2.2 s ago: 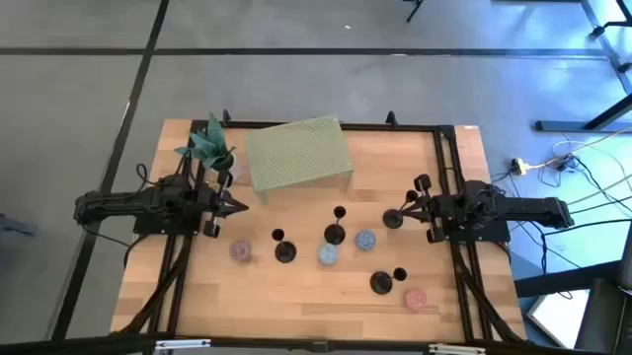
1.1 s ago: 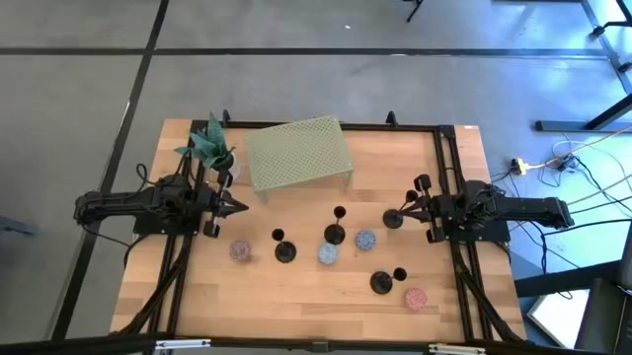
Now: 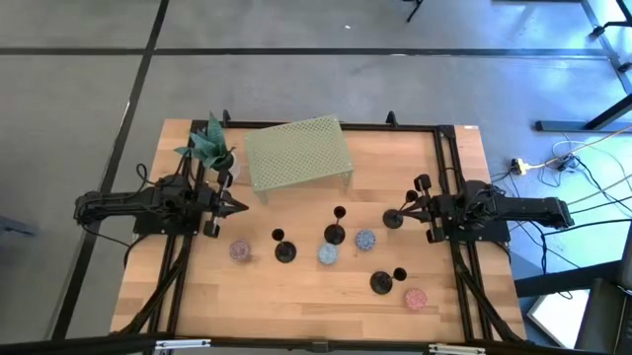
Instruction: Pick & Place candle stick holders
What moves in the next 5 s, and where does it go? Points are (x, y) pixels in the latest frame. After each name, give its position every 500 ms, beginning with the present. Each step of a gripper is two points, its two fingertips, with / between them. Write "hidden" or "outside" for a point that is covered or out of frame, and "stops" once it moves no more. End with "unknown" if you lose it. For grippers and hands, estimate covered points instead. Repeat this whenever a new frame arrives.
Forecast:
robot's left gripper: (248, 209)/(248, 209) (248, 209)/(248, 209) (248, 209)/(248, 209) (248, 208)/(248, 208) (247, 199)/(247, 199) (241, 198)/(241, 201) (236, 188)/(234, 195) (235, 184)/(233, 192) (242, 185)/(241, 193) (247, 186)/(245, 195) (263, 198)/(260, 209)
robot's right gripper: (399, 213)/(399, 213) (399, 213)/(399, 213) (399, 213)/(399, 213) (401, 212)/(401, 212) (407, 208)/(407, 208) (419, 207)/(419, 206) (425, 192)/(425, 189) (426, 190)/(426, 187) (421, 186)/(422, 174) stops

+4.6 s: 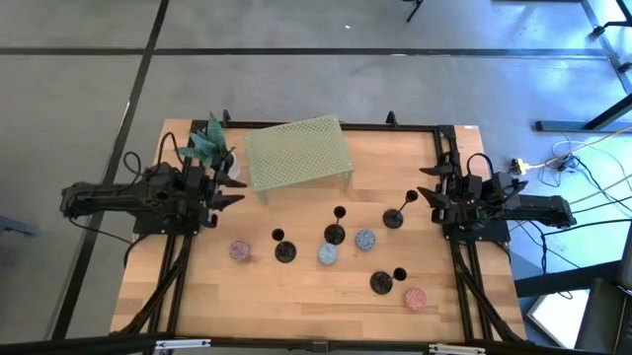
black candlestick holder: (282, 246) (282, 246) (282, 246) (282, 246) (283, 246) (284, 247) (292, 245) (289, 202) (271, 147) (256, 123) (255, 126)
robot's left gripper: (247, 187)/(245, 196) (266, 203)/(263, 214) (273, 227)/(268, 238) (282, 234)/(276, 244) (286, 233)/(280, 244) (287, 235)/(283, 241) (291, 230)/(287, 237) (297, 190)/(296, 199) (271, 122)/(275, 129) (246, 103)/(251, 108) (253, 99)/(258, 104)

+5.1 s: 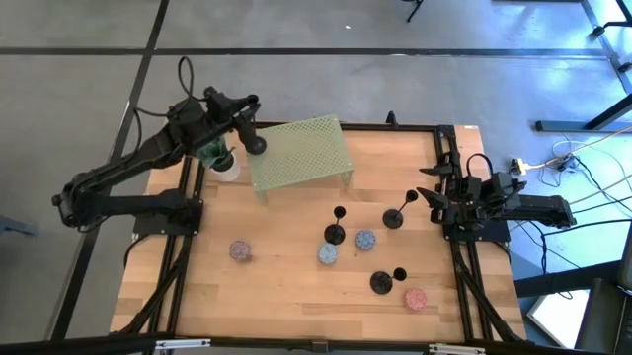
robot's left gripper: (254, 98)/(259, 103) (255, 96)/(260, 101) (257, 95)/(263, 100) (257, 93)/(262, 99) (256, 92)/(263, 99) (249, 86)/(259, 96) (232, 89)/(240, 103) (239, 138)/(235, 154) (264, 169)/(258, 186) (296, 200)/(292, 216) (323, 207)/(323, 222)

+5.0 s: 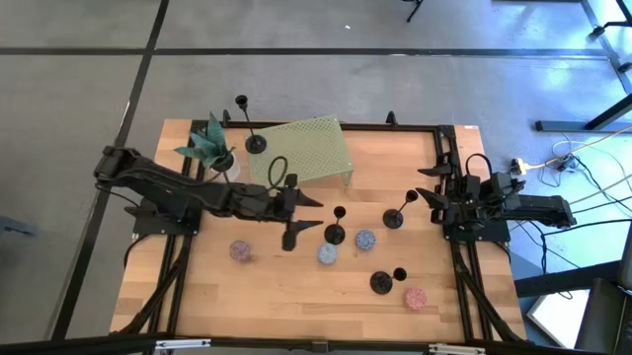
black candlestick holder: (336, 226) (336, 226) (336, 226) (336, 226) (337, 226) (342, 223) (331, 198) (309, 160) (292, 136) (283, 131) (274, 126)
robot's left gripper: (323, 207)/(323, 222) (331, 206)/(333, 220) (339, 209)/(341, 223) (341, 205)/(343, 218) (342, 208)/(343, 217) (343, 207)/(344, 214) (346, 195)/(347, 203) (296, 135)/(299, 144) (292, 111)/(297, 118) (292, 108)/(296, 115) (266, 102)/(270, 109)

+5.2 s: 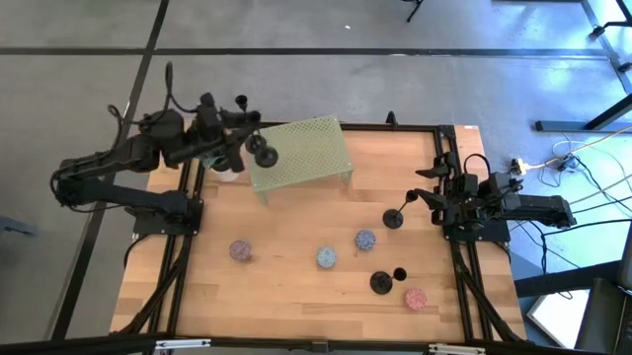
black candlestick holder: (262, 140) (278, 137) (280, 130) (279, 128) (278, 126) (275, 130) (275, 128) stops
robot's left gripper: (257, 115)/(260, 122) (270, 116)/(274, 122) (275, 107)/(280, 112) (273, 103)/(278, 108) (272, 103)/(278, 109) (271, 102)/(278, 108) (271, 101)/(278, 107) (271, 99)/(278, 105) stops

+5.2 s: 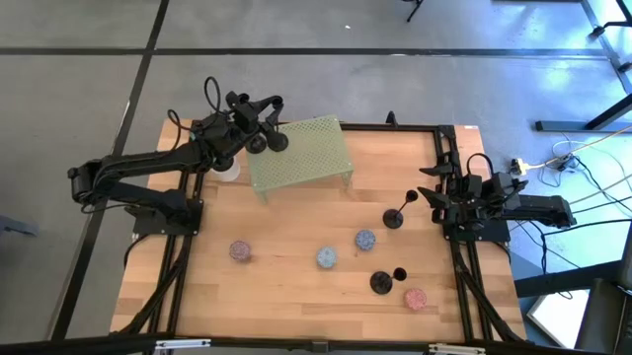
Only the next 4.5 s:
robot's left gripper: (276, 97)/(283, 104) (275, 97)/(282, 103) (276, 99)/(283, 104) (274, 97)/(284, 105) (273, 92)/(284, 102) (274, 90)/(285, 100) (275, 87)/(286, 100) (272, 107)/(282, 121) (255, 129)/(265, 142) (259, 153)/(267, 166)
robot's right gripper: (418, 187)/(420, 170) (418, 187)/(420, 170) (418, 187)/(420, 170) (418, 187)/(420, 170) (418, 187)/(420, 170) (418, 187)/(420, 170) (418, 187)/(420, 170) (418, 188)/(419, 170) (417, 188)/(418, 171) (409, 200)/(407, 183)

